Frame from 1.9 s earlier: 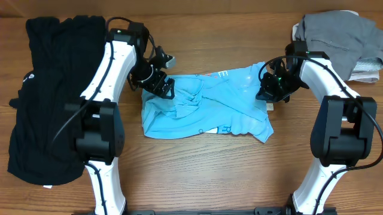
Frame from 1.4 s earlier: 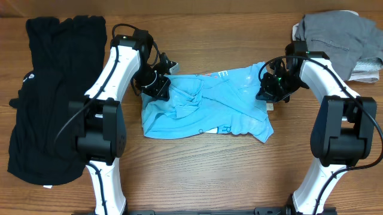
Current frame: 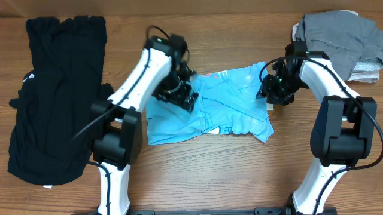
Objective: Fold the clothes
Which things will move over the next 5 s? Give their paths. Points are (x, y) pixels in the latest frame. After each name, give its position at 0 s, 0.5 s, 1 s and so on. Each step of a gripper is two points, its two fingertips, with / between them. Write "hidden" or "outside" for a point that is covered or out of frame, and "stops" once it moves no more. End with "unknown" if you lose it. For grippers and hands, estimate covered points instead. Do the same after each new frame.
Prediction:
light blue printed T-shirt: (210, 105) (210, 105) (210, 105) (210, 105) (211, 105) (215, 106) (222, 107) (227, 108) (212, 109) (201, 110) (197, 110)
robot's left gripper: (167, 101)/(191, 110) (141, 77)/(167, 80) (131, 77)/(157, 78) (129, 77)/(156, 78) (129, 77)/(156, 79) (129, 77)/(156, 79) (129, 78)/(156, 79) (127, 77)/(154, 79) (122, 73)/(149, 74) stops
robot's right gripper: (257, 97)/(269, 102) (262, 100)/(281, 107) (266, 102)/(285, 107) (251, 100)/(270, 102) (251, 102)/(269, 105) (258, 104)/(259, 104) (285, 109)/(286, 109) (263, 98)/(263, 98) (212, 98)/(212, 98) (187, 93)/(187, 93) (177, 105)/(196, 103)

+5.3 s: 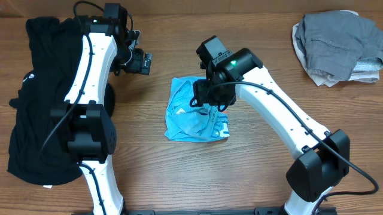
light blue printed T-shirt: (197, 110) (197, 110) (197, 111) (196, 112) (196, 112) (196, 113) (195, 113) (192, 111) (190, 112) stops
robot's left gripper: (121, 70)/(148, 71) (121, 69)/(148, 71) (117, 64)/(144, 63) (104, 65)/(131, 61) (104, 65)/(131, 61) (104, 65)/(131, 61) (104, 65)/(131, 61) (104, 65)/(131, 61) (104, 65)/(131, 61) (112, 66)/(138, 62) (115, 66)/(141, 62)
robot's right gripper: (196, 104)/(214, 103) (198, 116)/(210, 115) (195, 119)/(195, 119) (161, 146)/(178, 139) (191, 94)/(205, 92) (189, 95)/(203, 92) (187, 97)/(198, 95) (183, 83)/(183, 83) (153, 93)/(176, 86) (205, 93)/(225, 92) (213, 119)/(213, 119)

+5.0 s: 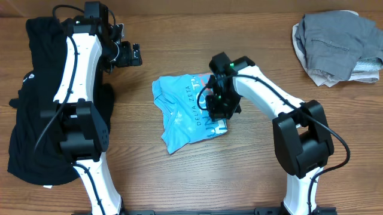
light blue printed T-shirt: (189, 109) (204, 108) (221, 107) (228, 106) (228, 106) (228, 106) (230, 106) (232, 102) (257, 68) (315, 28) (364, 21)
robot's right gripper: (213, 120)/(213, 120) (230, 115)/(230, 115) (260, 93)/(263, 94) (242, 85)/(257, 86) (217, 125)/(235, 119) (214, 126)/(234, 112) (219, 126)/(234, 115) (232, 111)/(234, 110) (260, 60)/(264, 60) (334, 16)/(338, 16) outside

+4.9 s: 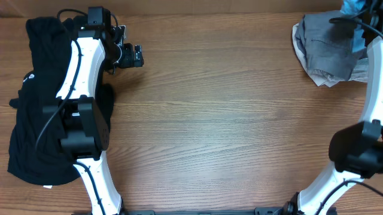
light blue printed T-shirt: (366, 18) (357, 32) (351, 38) (347, 38) (347, 38) (347, 38) (347, 38) (348, 38) (348, 39) (340, 45) (337, 48)
robot's right gripper: outside (367, 26)/(370, 27) (314, 30)/(343, 37) (337, 16)/(366, 25) (324, 34)/(345, 39) (317, 47)/(338, 51) (320, 46)/(338, 50) (325, 42)/(342, 47) (332, 46)/(335, 47) (326, 50)/(327, 50) (306, 56)/(329, 59)

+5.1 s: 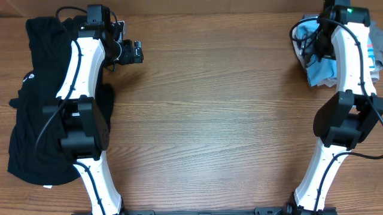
robot's right gripper: (305, 51)/(328, 54) (324, 39)/(325, 39) (306, 48)/(306, 48) (308, 27)/(317, 30) (340, 33)/(356, 40) (329, 38)/(353, 49) (361, 2)/outside (317, 7)/(338, 23) (264, 13)/(278, 35) (276, 18)/(302, 31) outside

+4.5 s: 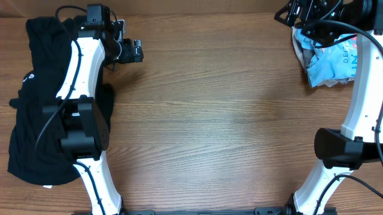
robot's left gripper: (117, 60)/(142, 56) (117, 60)/(142, 56) (117, 60)/(142, 56) (117, 60)/(142, 56) (117, 60)/(142, 56) (117, 60)/(142, 56) (117, 60)/(142, 56) (117, 60)/(142, 56) (117, 60)/(142, 56) (96, 17)/(130, 17) (82, 69)/(118, 70)
robot's right gripper: (276, 18)/(302, 31) outside (251, 9)/(285, 6) (264, 66)/(297, 61) (272, 112)/(304, 107) (273, 120)/(303, 117) stops

